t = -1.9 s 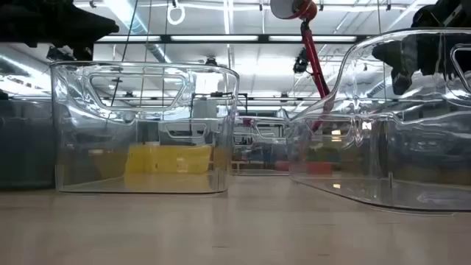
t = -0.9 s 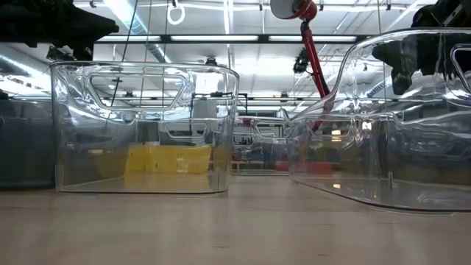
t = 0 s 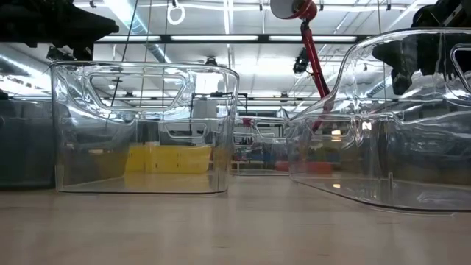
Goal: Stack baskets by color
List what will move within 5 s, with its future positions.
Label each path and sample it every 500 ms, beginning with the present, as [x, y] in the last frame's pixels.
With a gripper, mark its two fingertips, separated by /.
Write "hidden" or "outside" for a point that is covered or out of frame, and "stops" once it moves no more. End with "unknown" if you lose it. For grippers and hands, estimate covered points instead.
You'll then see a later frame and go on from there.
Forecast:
robot's left gripper: [117, 27]/[115, 25] [117, 26]/[116, 24] [116, 16]/[115, 14] [127, 24]/[126, 22] [125, 35]/[124, 33] [107, 32]/[106, 30] [96, 43]/[94, 41] [103, 32]/[102, 31] [141, 40]/[141, 39] [167, 87]/[168, 87] [156, 108]/[157, 108]

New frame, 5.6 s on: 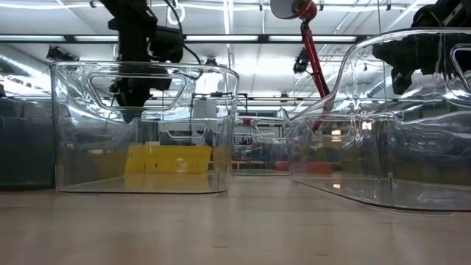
yellow plastic basket: [158, 158] [158, 158] [158, 158] [158, 158] [158, 158] [161, 153] [161, 134] [162, 115] [171, 104] [180, 107] [179, 124]
robot's left gripper: [132, 126]/[135, 126] [133, 132]/[133, 135] [121, 145]/[120, 149] [124, 152]/[124, 156] [122, 158]/[121, 160] [119, 140]/[119, 140] [141, 106]/[141, 106] [122, 97]/[122, 97] [146, 96]/[146, 96] [141, 107]/[141, 107] [142, 128]/[142, 128]

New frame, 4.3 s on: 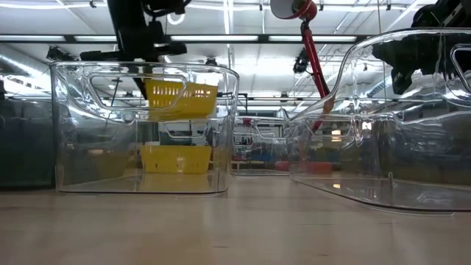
yellow plastic basket: [180, 100] [180, 117] [179, 135] [178, 137] [177, 140] [176, 147] [175, 155] stops
robot's left gripper: [148, 100]/[147, 100] [142, 120]/[142, 120] [148, 129]/[148, 129] [150, 131]/[149, 131] [148, 137]/[147, 137] [149, 138]/[142, 139] [155, 130]/[138, 133] [158, 125]/[149, 128] [179, 104]/[179, 106] [184, 95]/[184, 96] [185, 120]/[186, 121]

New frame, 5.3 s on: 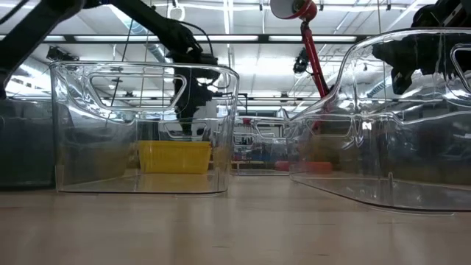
yellow plastic basket: [188, 158] [188, 158] [188, 158] [189, 158] [185, 147] [177, 132] [176, 119] [175, 123] [172, 135] stops
robot's left gripper: [185, 131]/[188, 132] [183, 142]/[188, 144] [183, 152]/[187, 154] [184, 156]/[185, 157] [179, 143]/[179, 143] [171, 123]/[172, 123] [167, 105]/[167, 105] [172, 109]/[172, 109] [170, 123]/[171, 123] [171, 124]/[171, 124] [170, 137]/[170, 138]

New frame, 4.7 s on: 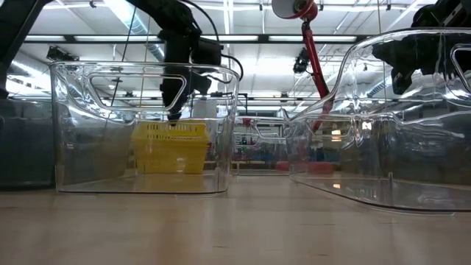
yellow plastic basket: [171, 138] [171, 138] [172, 137] [172, 141] [171, 147] [171, 151] stops
robot's left gripper: [173, 126]/[174, 126] [171, 138]/[171, 138] [171, 138]/[171, 138] [171, 139]/[171, 137] [187, 115]/[187, 114] [199, 91]/[197, 89] [212, 80]/[207, 80] [206, 68]/[200, 66] [197, 72]/[193, 68] [193, 56]/[190, 53] [192, 61]/[189, 60]
robot's right gripper: [368, 52]/[367, 53] [368, 51]/[367, 53] [368, 52]/[367, 53] [368, 51]/[367, 53] [368, 51]/[367, 53] [368, 51]/[367, 53] [368, 51]/[367, 53] [369, 44]/[368, 46] [374, 22]/[373, 24] [376, 20]/[376, 20] [384, 47]/[384, 47]

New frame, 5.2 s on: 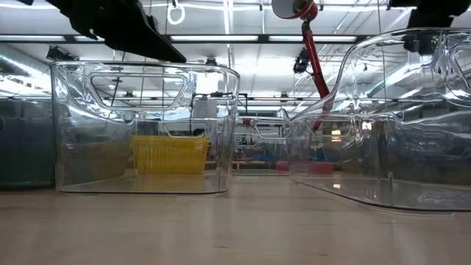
grey plastic basket: [437, 152] [437, 152] [437, 152] [437, 152] [436, 150] [435, 149] [431, 140] [416, 105] [403, 86] [393, 98] [388, 105]
robot's left gripper: [183, 60]/[180, 59] [171, 59]/[167, 58] [174, 64]/[172, 62] [175, 63]/[174, 61] [175, 65]/[173, 63] [174, 66]/[173, 64] stops
robot's right gripper: [407, 40]/[407, 41] outside outside outside/[464, 101] outside/[467, 116] outside outside [452, 72]/[452, 72] [421, 85]/[421, 85] [394, 96]/[394, 96] [386, 104]/[386, 104]

